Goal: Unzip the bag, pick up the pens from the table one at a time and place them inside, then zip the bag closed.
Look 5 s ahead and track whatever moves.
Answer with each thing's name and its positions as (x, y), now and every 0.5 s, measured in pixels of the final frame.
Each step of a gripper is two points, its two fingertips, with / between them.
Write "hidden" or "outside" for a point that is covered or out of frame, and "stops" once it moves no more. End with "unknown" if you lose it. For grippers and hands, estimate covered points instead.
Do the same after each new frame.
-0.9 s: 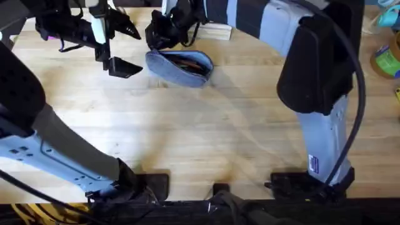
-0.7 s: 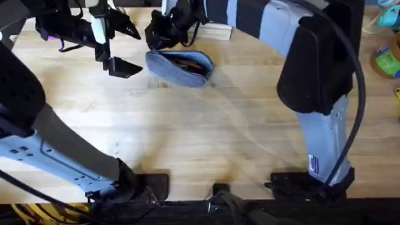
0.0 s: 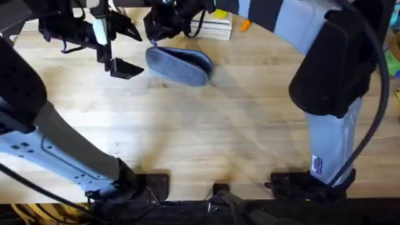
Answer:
robot's left gripper: (143, 40)/(145, 67) (152, 45)/(155, 70) (155, 44)/(157, 68) (157, 54)/(158, 60) (158, 57)/(158, 57) (158, 57)/(158, 57) (159, 57)/(159, 57) (159, 57)/(159, 57) (159, 58)/(159, 58) (158, 48)/(160, 68) (157, 46)/(159, 70)
robot's right gripper: (151, 35)/(151, 35) (153, 39)/(153, 39) (153, 39)/(153, 39) (154, 39)/(154, 39) (158, 45)/(158, 45) (183, 45)/(183, 45) (212, 53)/(212, 53) (237, 60)/(237, 60) (242, 41)/(242, 41) (247, 31)/(272, 16) (270, 11)/outside

